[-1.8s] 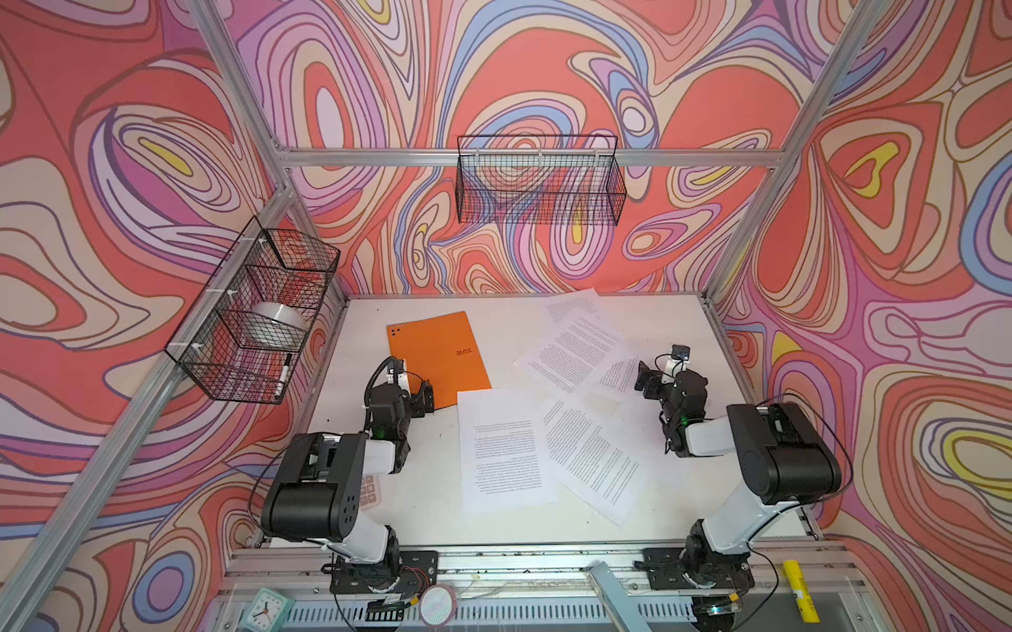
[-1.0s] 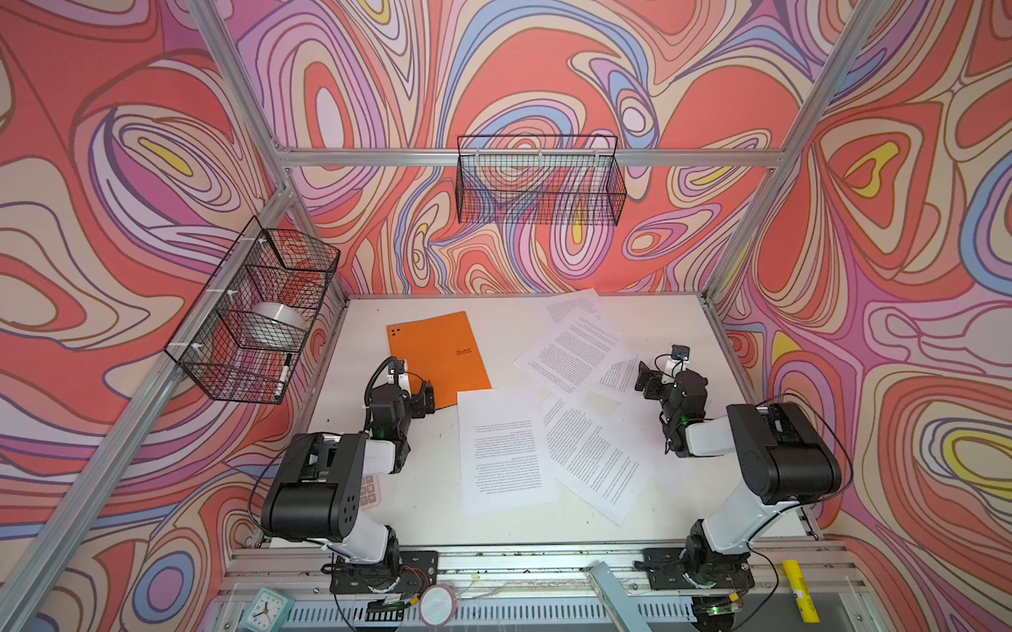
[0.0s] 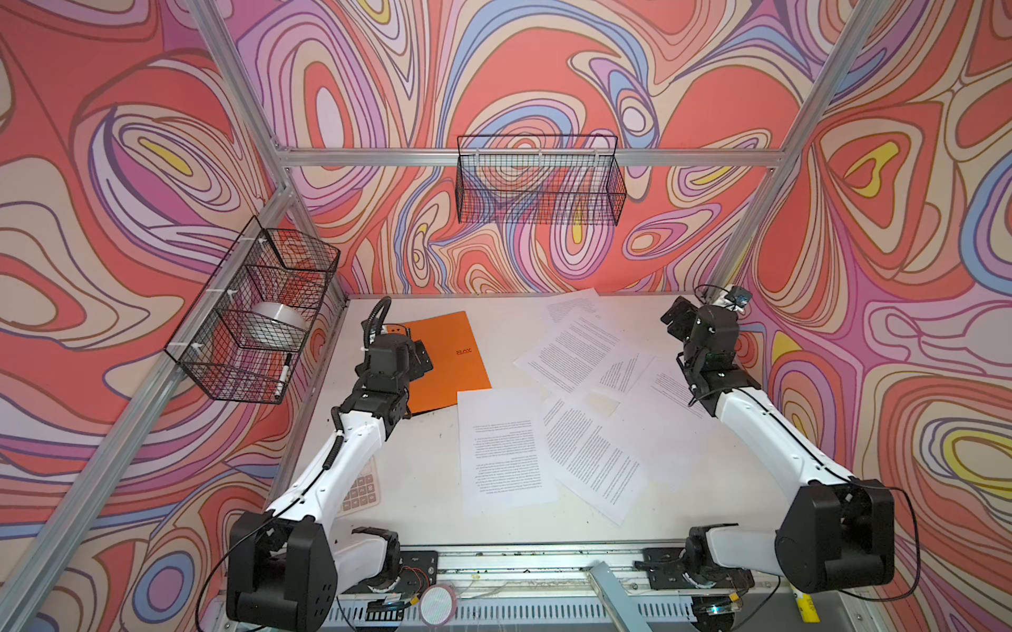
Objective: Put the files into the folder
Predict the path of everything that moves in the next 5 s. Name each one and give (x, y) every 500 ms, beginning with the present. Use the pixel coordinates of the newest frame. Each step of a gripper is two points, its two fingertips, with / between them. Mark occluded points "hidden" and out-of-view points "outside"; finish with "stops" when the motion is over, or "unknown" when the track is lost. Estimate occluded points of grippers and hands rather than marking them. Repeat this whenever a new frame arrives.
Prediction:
orange folder with black interior: (438, 362) (438, 362) (438, 362) (448, 360) (462, 359) (460, 357) (461, 354) (463, 349) (463, 341) stops
printed white paper sheet: (504, 447) (504, 447) (504, 447) (509, 441) (547, 419) stops
printed white paper sheet: (593, 455) (593, 455) (594, 456) (599, 458) (620, 465) stops
robot's left gripper: (377, 363)/(417, 346) (381, 400)/(415, 378) (389, 374)/(418, 356) (405, 363)/(431, 346) (416, 351)/(446, 337) (437, 407)/(458, 378) (450, 405)/(458, 376) (453, 395)/(458, 371) (454, 383)/(456, 367) (456, 371)/(457, 360) (456, 370)/(456, 360)
robot's right gripper: (677, 299)/(711, 321) (530, 381)/(560, 381) (497, 408)/(526, 400) (507, 409)/(538, 402) (558, 390)/(590, 391) (523, 355)/(552, 354) (514, 361)/(542, 360) (513, 364)/(539, 364) (508, 365)/(534, 366) (513, 357)/(538, 363) (508, 339)/(529, 350)

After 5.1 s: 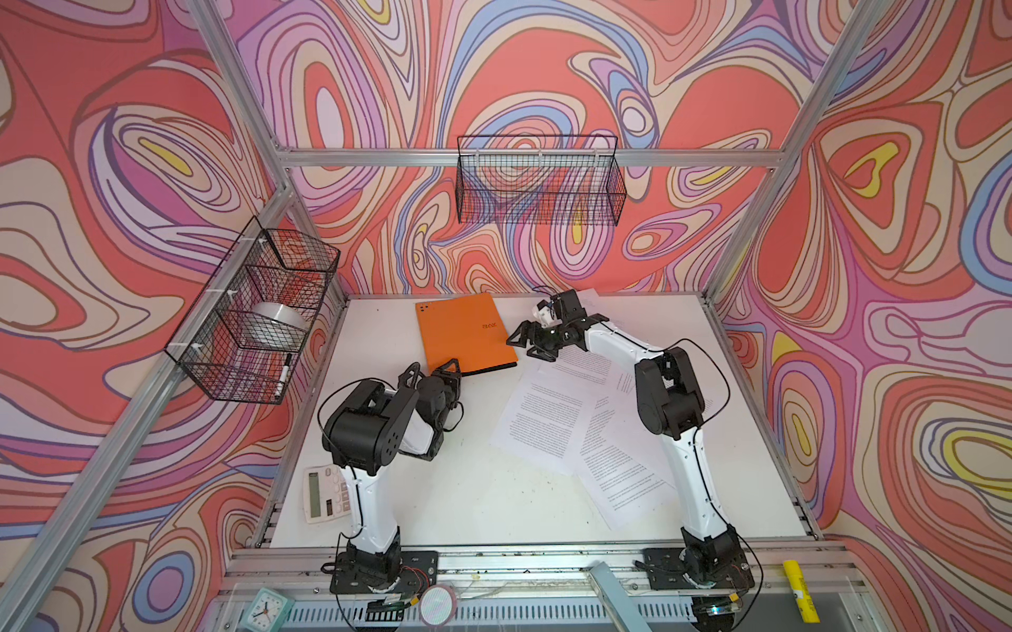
orange folder with black interior: (466, 335) (466, 335) (466, 334) (475, 336) (493, 342) (512, 348) (506, 355) (494, 363) (482, 371) stops
printed white paper sheet: (547, 419) (547, 419) (547, 419) (547, 419) (552, 421) (557, 424) (561, 427) (565, 430) stops
robot's left gripper: (456, 370)/(456, 360) (457, 370)/(457, 360) (457, 371)/(457, 361) (461, 383)/(464, 362) (461, 400)/(476, 377) (427, 389)/(460, 370) (416, 398)/(450, 377) (391, 366)/(430, 345) (371, 352)/(411, 328) (446, 394)/(474, 373) (459, 392)/(483, 372)
robot's right gripper: (508, 341)/(527, 352) (502, 344)/(515, 355) (501, 343)/(507, 350) (511, 346)/(511, 347) (524, 349)/(524, 350) (543, 355)/(544, 356) (556, 357)/(560, 360) (474, 341)/(491, 343) (420, 387)/(439, 386) (513, 367)/(518, 368) (503, 374)/(510, 375)

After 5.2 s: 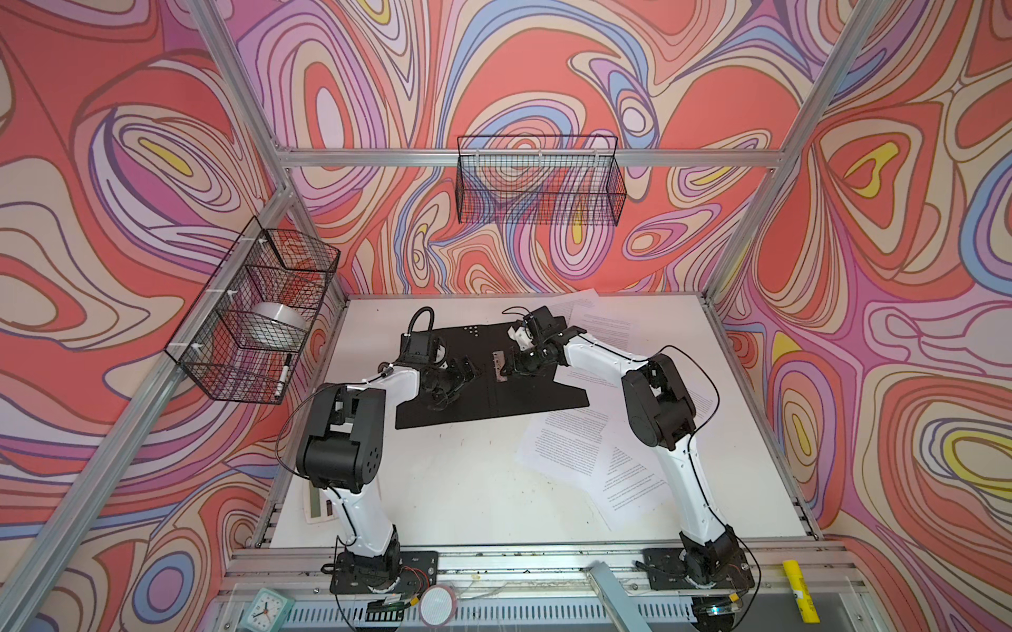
robot's right gripper: (501, 372)/(506, 373) (497, 375)/(500, 375) (498, 376)/(499, 376) (501, 377)/(502, 377) (501, 373)/(501, 373) (501, 371)/(507, 372) (496, 368)/(501, 369) (481, 353)/(490, 356) (494, 333)/(512, 339) (564, 364)/(589, 370) (586, 368)/(611, 377)

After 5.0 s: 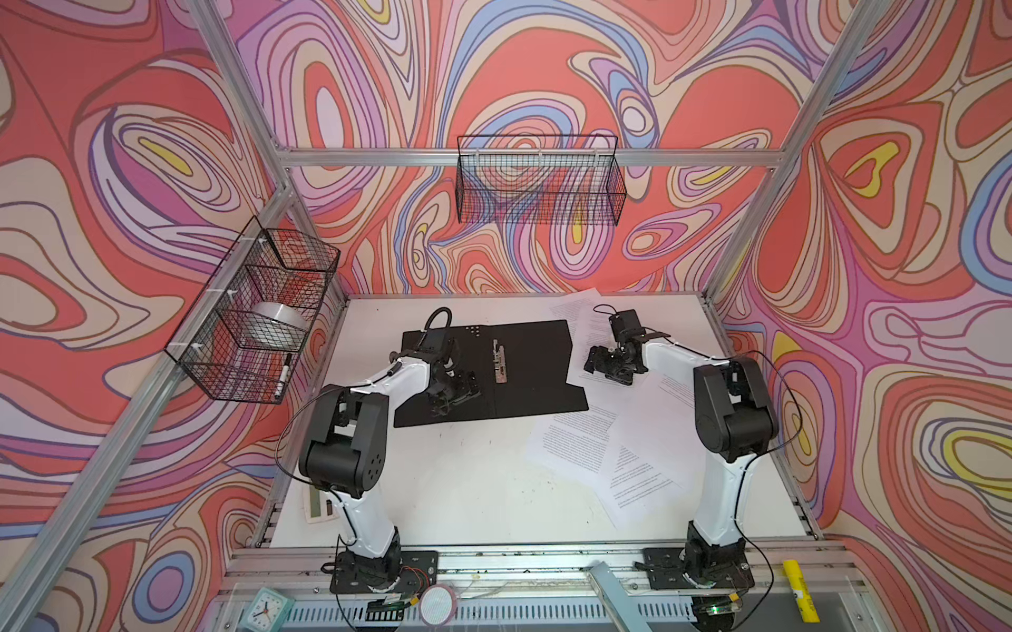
robot's left gripper: (450, 408)/(480, 394) (435, 409)/(463, 391) (494, 373)/(525, 366) (520, 377)/(551, 370) (549, 371)/(574, 365) (558, 383)/(581, 375) stops
robot's right gripper: (586, 368)/(611, 377) (602, 359)/(627, 372) (634, 345)/(659, 360) (616, 352)/(639, 361) (598, 357)/(623, 363) (614, 341)/(637, 354) (616, 322)/(637, 335) (608, 323)/(626, 337) (608, 328)/(621, 343) (610, 346)/(619, 357) (613, 349)/(616, 352)

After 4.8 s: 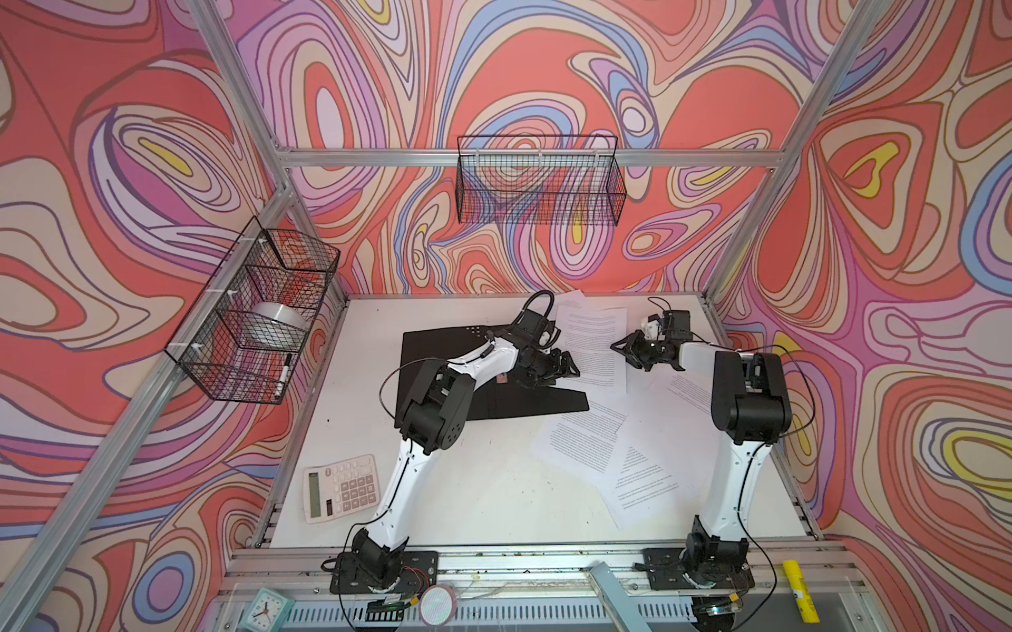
printed white paper sheet: (593, 348) (594, 346) (599, 339) (575, 334) (538, 331) (542, 345) (543, 356) (540, 360) stops
robot's left gripper: (557, 383)/(579, 376) (554, 383)/(581, 373) (539, 337)/(572, 333) (471, 364)/(511, 368) (451, 376)/(490, 377) (457, 375)/(494, 381) (461, 377)/(498, 383) stops
robot's right gripper: (612, 346)/(617, 352) (615, 353)/(616, 353) (623, 335)/(623, 336) (583, 319)/(584, 319) (541, 313)/(541, 313) (568, 335)/(568, 335) (568, 355)/(569, 355) (565, 357)/(565, 358) stops

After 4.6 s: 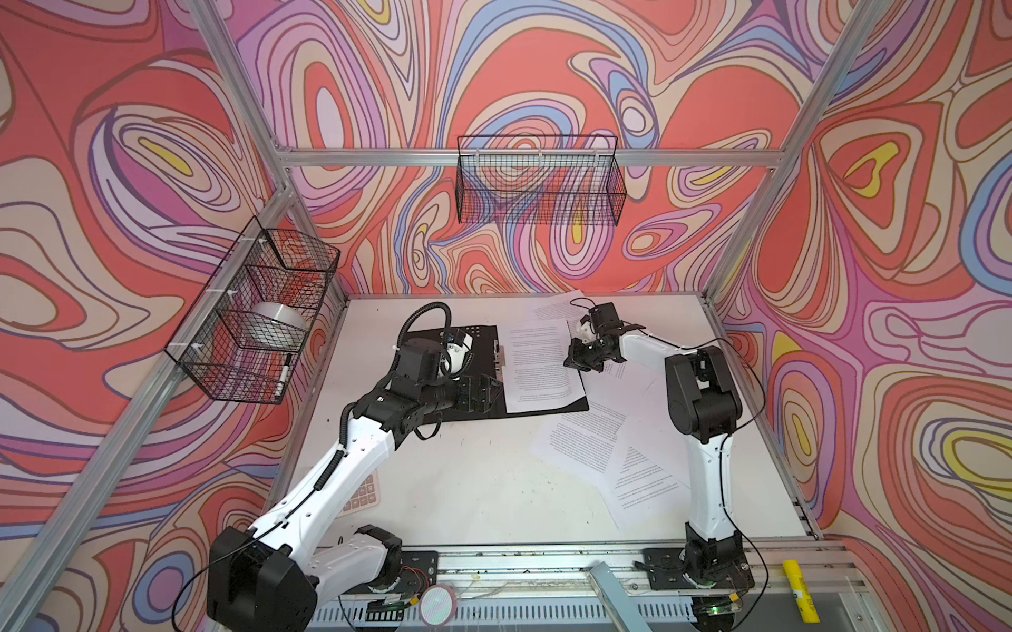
robot's left gripper: (466, 380)/(501, 386) (466, 380)/(501, 386) (467, 381)/(502, 387) (467, 381)/(502, 387) (467, 381)/(502, 387) (468, 382)/(503, 388) (468, 382)/(503, 388) (468, 382)/(503, 387) (468, 382)/(503, 385) (493, 400)/(526, 407) (500, 402)/(534, 410)
robot's right gripper: (565, 363)/(565, 364) (565, 365)/(565, 365) (563, 365)/(563, 365) (562, 365)/(563, 365) (561, 365)/(563, 366) (557, 362)/(568, 367) (558, 360)/(575, 367) (561, 361)/(580, 368) (609, 355)/(631, 367) (696, 409)/(716, 435) (705, 404)/(722, 433)

